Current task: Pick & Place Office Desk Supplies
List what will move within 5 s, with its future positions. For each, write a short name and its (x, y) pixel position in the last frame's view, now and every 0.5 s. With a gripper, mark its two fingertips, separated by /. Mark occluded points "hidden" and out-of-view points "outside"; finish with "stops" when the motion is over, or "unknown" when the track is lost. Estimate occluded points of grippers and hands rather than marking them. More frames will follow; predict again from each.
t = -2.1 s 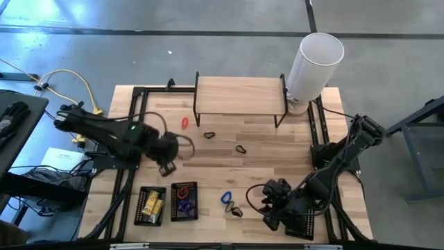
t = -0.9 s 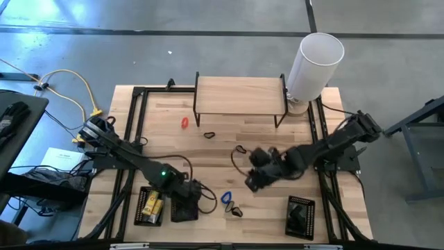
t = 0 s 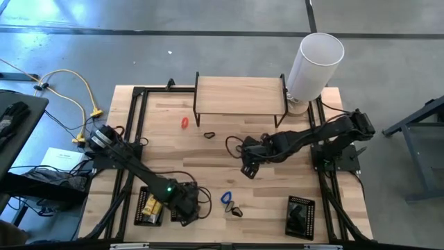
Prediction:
robot's left gripper: (184, 206)/(185, 206) (184, 204)/(185, 206) (186, 200)/(188, 202) (196, 201)/(197, 204) (197, 202)/(198, 205) (198, 202)/(199, 204) (200, 198)/(201, 201) (207, 193)/(208, 195) (211, 179)/(213, 181) (205, 160)/(207, 162) (197, 157)/(198, 159)
robot's right gripper: (246, 160)/(251, 153) (243, 158)/(248, 151) (242, 153)/(246, 147) (241, 153)/(245, 148) (240, 153)/(244, 148) (242, 152)/(244, 150) (254, 155)/(254, 155) (283, 194)/(283, 194) (308, 222)/(308, 222) (304, 227)/(306, 227) (297, 223)/(308, 218)

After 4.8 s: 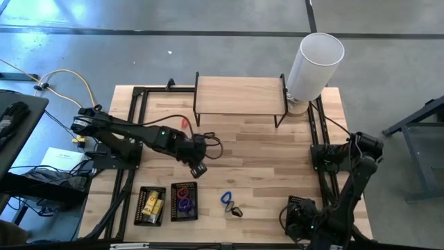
robot's left gripper: (201, 158)/(202, 161) (184, 141)/(185, 143) (172, 128)/(174, 130) (174, 122)/(177, 123) (164, 114)/(166, 114) (159, 109)/(163, 110) (160, 108)/(166, 111) (171, 116)/(175, 121) (172, 123)/(177, 127) (179, 128)/(183, 131) (179, 120)/(184, 124)
robot's right gripper: (300, 225)/(307, 221) (293, 222)/(305, 217) (288, 226)/(299, 221) (282, 226)/(293, 222) (281, 226)/(293, 222) (282, 227)/(293, 222) (282, 227)/(293, 222) (281, 227)/(292, 223) stops

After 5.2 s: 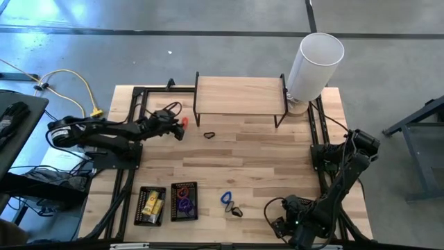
red carabiner: (185, 123) (186, 122) (187, 121) (186, 130) (181, 147) hidden hidden hidden hidden hidden (180, 197)
robot's left gripper: (179, 120)/(184, 124) (182, 122)/(187, 125) (182, 127)/(184, 128) (186, 135)/(186, 136) (174, 135)/(175, 136) (168, 192)/(168, 193) (177, 201)/(179, 203) (182, 195)/(185, 196) (180, 195)/(184, 196) (180, 191)/(184, 195) (188, 190)/(188, 197)
robot's right gripper: (279, 224)/(291, 220) (278, 221)/(290, 216) (278, 221)/(290, 216) (280, 220)/(290, 214) (280, 210)/(289, 201) (274, 203)/(281, 192) (268, 201)/(274, 189) (273, 205)/(277, 192) (276, 210)/(279, 197) (271, 212)/(276, 200) (236, 214)/(241, 204)

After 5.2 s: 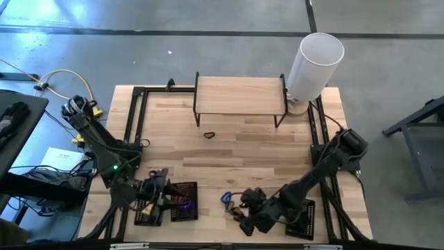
robot's left gripper: (186, 196)/(185, 205) (177, 212)/(174, 221) (168, 222)/(163, 232) (168, 222)/(163, 231) (168, 222)/(163, 231) (169, 224)/(165, 233) (179, 217)/(176, 226) (190, 213)/(189, 221) (206, 207)/(207, 214) (223, 202)/(223, 208) (224, 203)/(224, 209)
robot's right gripper: (234, 218)/(240, 207) (231, 219)/(236, 208) (235, 214)/(241, 203) (235, 218)/(240, 207) (235, 217)/(239, 206) (236, 218)/(239, 206) (240, 212)/(240, 211) (261, 213)/(261, 213) (305, 211)/(305, 211) (307, 215)/(307, 215) (303, 218)/(306, 209)

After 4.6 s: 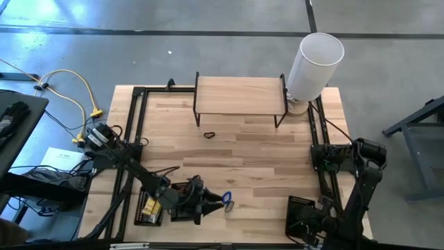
robot's left gripper: (223, 201)/(224, 207) (224, 203)/(223, 209) (214, 171)/(216, 177) (210, 141)/(213, 146) (206, 137)/(214, 142) (209, 136)/(218, 141) (208, 130)/(216, 137) (206, 131)/(215, 137) (205, 134)/(214, 141) (206, 136)/(210, 138) (207, 143)/(207, 143)
robot's right gripper: (307, 215)/(307, 214) (302, 218)/(306, 208) (295, 213)/(300, 201) (290, 206)/(295, 195) (290, 192)/(296, 182) (290, 187)/(296, 177) (290, 188)/(296, 178) (289, 189)/(295, 179) (289, 189)/(295, 179) (289, 190)/(295, 180) (287, 193)/(293, 182)

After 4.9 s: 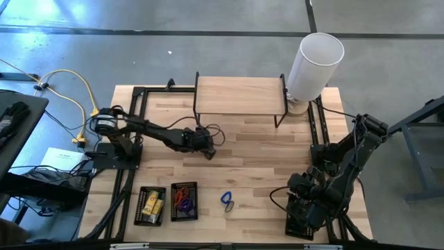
black carabiner: hidden hidden (219, 194) (220, 191) (223, 188) (224, 185) (223, 185) (221, 185) (226, 183) (236, 179) hidden
robot's left gripper: (206, 141)/(206, 142) (214, 160)/(214, 160) (216, 190)/(216, 190) (224, 193)/(224, 193) (226, 187)/(226, 187) (226, 188)/(226, 188) (226, 188)/(226, 188) (226, 185)/(225, 192) stops
robot's right gripper: (288, 191)/(294, 181) (280, 193)/(286, 183) (261, 169)/(268, 160) (234, 182)/(236, 171) (218, 187)/(219, 176) (215, 186)/(215, 178) (216, 184)/(216, 183) (216, 184)/(216, 184) (224, 182)/(224, 182) (249, 180)/(249, 180) (296, 211)/(296, 211)

